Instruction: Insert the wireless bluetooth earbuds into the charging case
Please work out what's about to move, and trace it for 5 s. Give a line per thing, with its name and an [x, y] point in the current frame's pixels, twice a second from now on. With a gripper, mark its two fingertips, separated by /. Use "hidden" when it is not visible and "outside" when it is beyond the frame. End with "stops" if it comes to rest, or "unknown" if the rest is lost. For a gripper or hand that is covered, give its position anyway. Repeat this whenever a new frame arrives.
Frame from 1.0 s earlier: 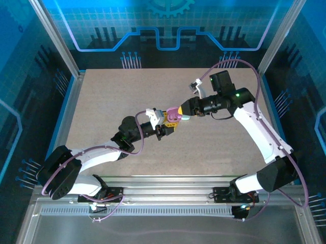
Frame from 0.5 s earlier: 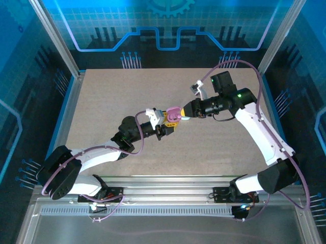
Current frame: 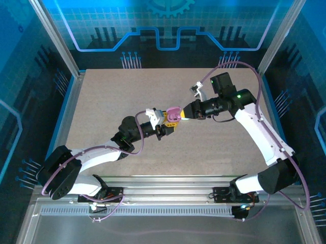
robot's right gripper: [181, 116]/[184, 116] [181, 116]/[183, 117] [180, 116]/[182, 116] [179, 114]/[181, 115] [179, 114]/[182, 114] [182, 113]/[187, 113] [180, 117]/[184, 116] [182, 114]/[186, 114] [184, 109]/[190, 109] [175, 103]/[181, 103] [177, 117]/[183, 118]

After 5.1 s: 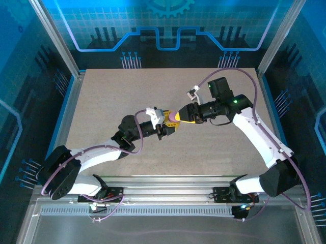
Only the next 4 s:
purple charging case: [176, 117] [176, 116] [177, 117] [180, 124] [177, 129] stops
robot's left gripper: [176, 116]/[179, 122] [177, 115]/[180, 122] [175, 114]/[180, 126] [156, 110]/[167, 120] [150, 111]/[163, 119] [147, 110]/[161, 117] [109, 106]/[128, 106] [102, 117]/[120, 115] [102, 113]/[120, 112]
robot's right gripper: [176, 118]/[181, 120] [176, 117]/[178, 119] [178, 117]/[180, 118] [180, 126]/[183, 128] [175, 128]/[179, 130] [182, 129]/[189, 131] [221, 107]/[236, 107] [210, 117]/[224, 115] [209, 117]/[226, 114]

